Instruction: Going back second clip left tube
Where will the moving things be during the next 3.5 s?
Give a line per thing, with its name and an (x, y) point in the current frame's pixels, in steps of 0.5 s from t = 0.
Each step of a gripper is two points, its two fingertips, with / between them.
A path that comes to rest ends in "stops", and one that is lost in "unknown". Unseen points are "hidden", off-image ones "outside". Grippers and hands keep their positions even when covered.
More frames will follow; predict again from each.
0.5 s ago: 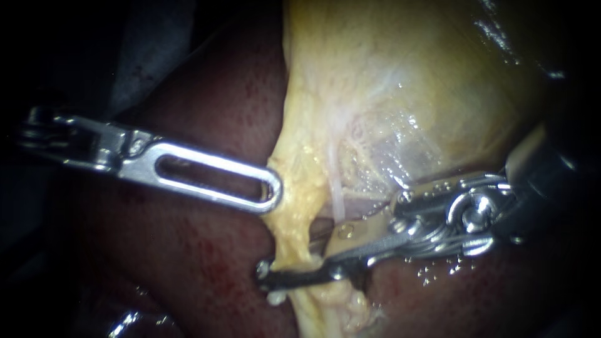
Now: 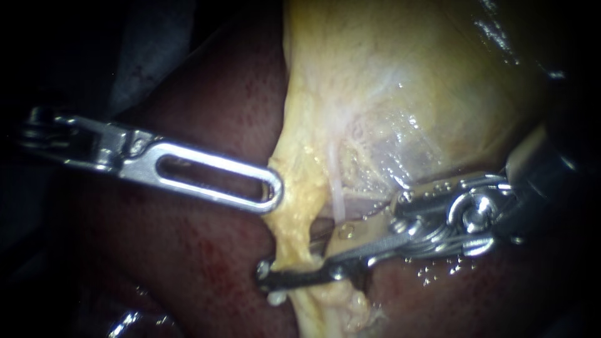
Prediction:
yellow cystic duct: (299, 230) (299, 229) (299, 229) (300, 228) (302, 228) (305, 228) (320, 229) (334, 232)
white surgical clip: (292, 270) (294, 268) (295, 266) (297, 265) (299, 264) (302, 263) (314, 267) (322, 276)
white surgical clip: (300, 284) (302, 283) (303, 282) (304, 281) (306, 280) (309, 279) (318, 283) (325, 293)
left gripper: (282, 193)/(276, 191) (282, 192)/(276, 190) (282, 191)/(276, 189) (282, 189)/(277, 188) (285, 188)/(279, 187) (290, 187)/(284, 185) (312, 188)/(307, 186) (330, 201)/(324, 198)
right gripper: (259, 282)/(262, 268) (283, 278)/(287, 250) (306, 274)/(312, 233) (338, 263)/(343, 212) (404, 227)/(403, 171) (443, 207)/(439, 147) (445, 211)/(442, 150) (447, 213)/(443, 150)

